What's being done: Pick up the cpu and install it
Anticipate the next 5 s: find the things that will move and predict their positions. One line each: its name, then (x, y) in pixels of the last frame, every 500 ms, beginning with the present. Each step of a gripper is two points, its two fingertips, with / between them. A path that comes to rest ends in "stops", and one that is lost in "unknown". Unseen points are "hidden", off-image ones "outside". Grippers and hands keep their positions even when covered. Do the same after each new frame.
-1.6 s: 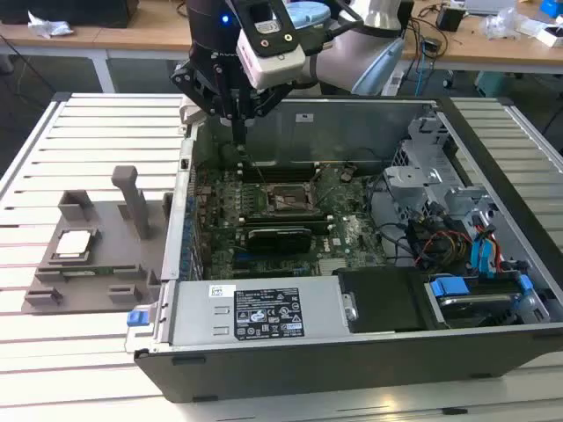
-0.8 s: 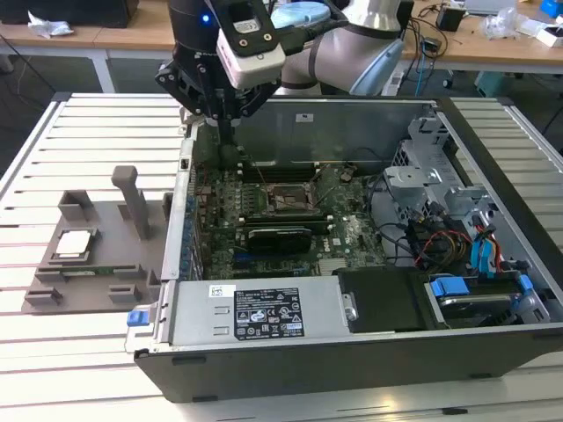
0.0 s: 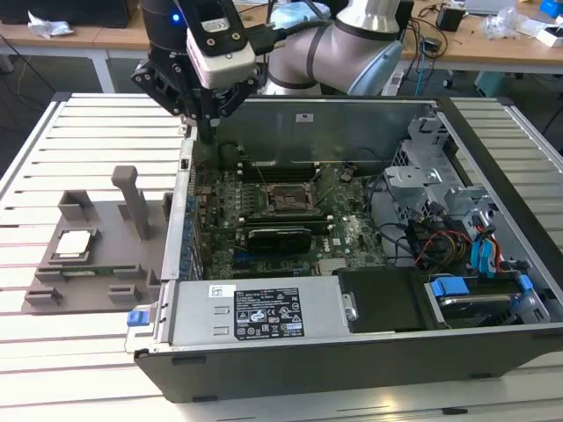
gripper: (209, 155)/(209, 155) (200, 155)/(200, 155) (193, 155)/(192, 155) (188, 155)/(188, 155) (179, 155)/(178, 155) (172, 156)/(172, 156) (166, 156)/(165, 156) (155, 156)/(155, 156) (145, 156)/(144, 156) (134, 157)/(133, 157) (126, 157)/(125, 157)

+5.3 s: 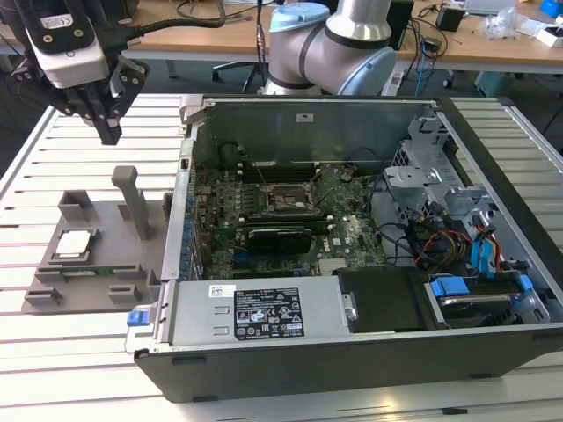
gripper: (121, 157)/(120, 157) (111, 157)/(111, 157) (102, 158)/(102, 158) (93, 158)/(93, 158) (84, 158)/(83, 158) (74, 158)/(73, 158) (65, 158)/(64, 158) (55, 159)/(55, 159) (50, 159)/(49, 159) (44, 159)/(44, 159) (38, 159)/(38, 159)

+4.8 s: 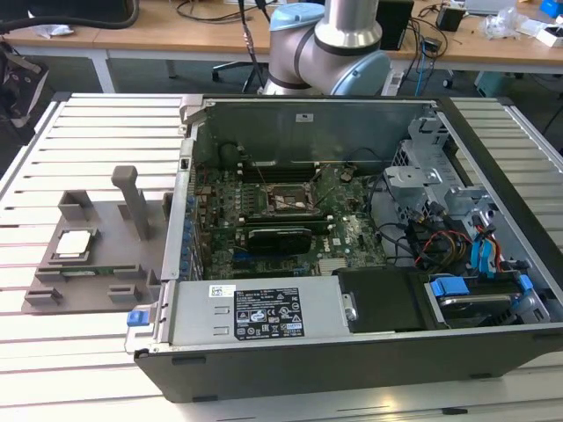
gripper: (41, 159)/(40, 159) (34, 159)/(33, 159) (33, 160)/(33, 160) (33, 160)/(33, 160) (34, 160)/(33, 160) (50, 159)/(15, 158) (53, 160)/(11, 159) (52, 165)/(9, 166) (54, 169)/(12, 170) stops

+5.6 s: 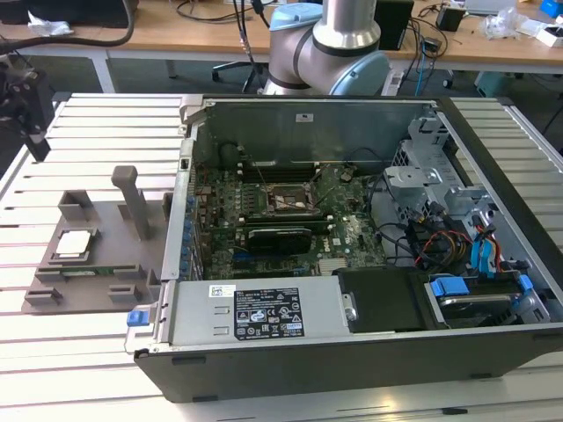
gripper: (57, 174)/(15, 175) (58, 175)/(16, 176) (59, 177)/(17, 178) (60, 179)/(19, 180) (61, 181)/(20, 182) (62, 183)/(22, 184) (64, 186)/(24, 187) (65, 188)/(25, 189) (66, 189)/(26, 191) stops

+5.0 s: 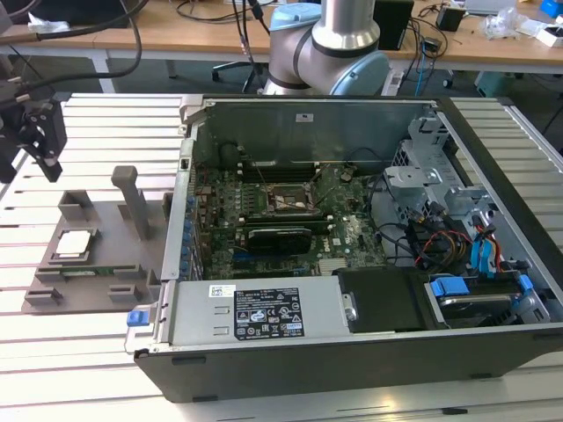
gripper: (68, 192)/(28, 193) (69, 194)/(30, 196) (72, 199)/(33, 200) (75, 205)/(37, 207) (79, 210)/(41, 213) (80, 213)/(43, 216) (81, 214)/(44, 217) (81, 215)/(45, 218) (84, 219)/(47, 222) (86, 223)/(50, 226) (88, 226)/(52, 228)

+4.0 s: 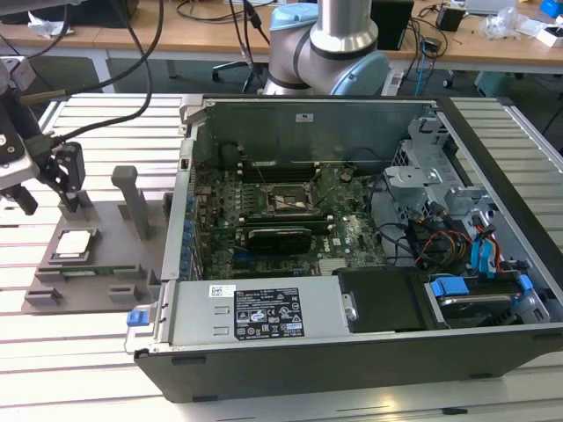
gripper: (84, 219)/(47, 222) (86, 223)/(50, 226) (88, 226)/(52, 228) (89, 228)/(54, 231) (90, 230)/(55, 233) (92, 232)/(57, 235) (92, 235)/(58, 238) (94, 238)/(60, 241) (97, 243)/(64, 247) stops

